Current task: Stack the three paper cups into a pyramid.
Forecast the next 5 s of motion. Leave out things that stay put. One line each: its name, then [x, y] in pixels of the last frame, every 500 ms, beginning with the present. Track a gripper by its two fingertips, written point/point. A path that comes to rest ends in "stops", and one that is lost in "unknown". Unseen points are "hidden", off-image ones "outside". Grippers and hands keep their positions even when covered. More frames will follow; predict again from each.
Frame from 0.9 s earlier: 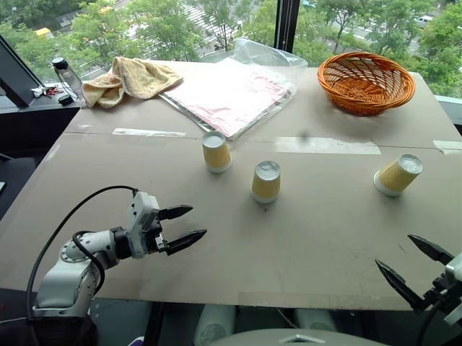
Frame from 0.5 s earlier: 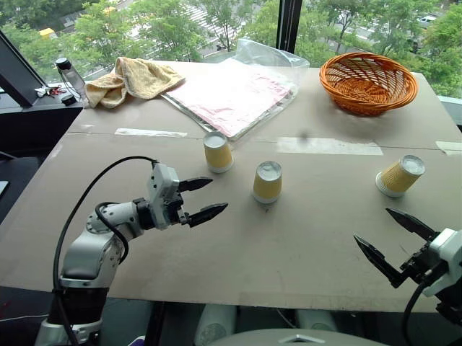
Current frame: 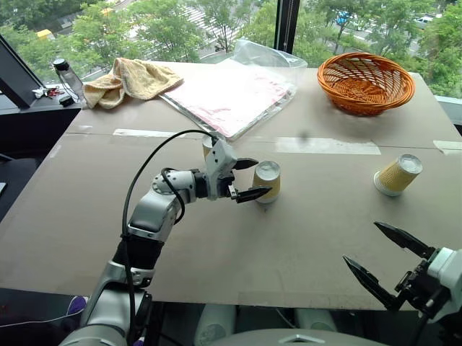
yellow paper cup: [266, 182] [268, 183] [296, 179] [303, 185] [305, 191] stops
yellow paper cup: [217, 152] [217, 152] [217, 152] [218, 152] [221, 152] [226, 153] [246, 165] [266, 185] [272, 194] stops
left gripper: [259, 162]/[273, 188] [264, 167]/[279, 186] [294, 165]/[308, 184] [261, 164]/[276, 182] [206, 159]/[225, 173] [218, 140]/[234, 154] [243, 151]/[255, 164] [264, 167]/[275, 190] [258, 177]/[265, 204] [254, 182]/[256, 215] [257, 177]/[261, 215]
right gripper: [342, 255]/[373, 222] [346, 259]/[382, 229] [343, 258]/[378, 228] [337, 250]/[371, 219] [330, 241]/[362, 209] [331, 244]/[363, 214] [335, 249]/[371, 221] [336, 253]/[375, 227] [364, 217]/[409, 201] [390, 171]/[429, 165] [393, 161]/[423, 156]

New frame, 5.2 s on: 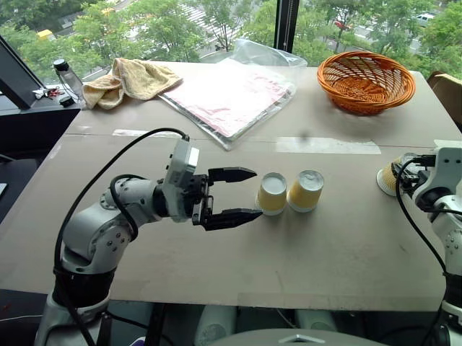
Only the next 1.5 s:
yellow paper cup: [400, 174] [325, 156] [300, 168] [301, 169]
left gripper: [257, 174]/[263, 212] [201, 181]/[206, 208] [187, 191]/[192, 219] [191, 201]/[201, 225]
right gripper: [392, 163]/[419, 156] [313, 153]/[340, 133] [291, 173]/[316, 146] [341, 205]/[365, 172]

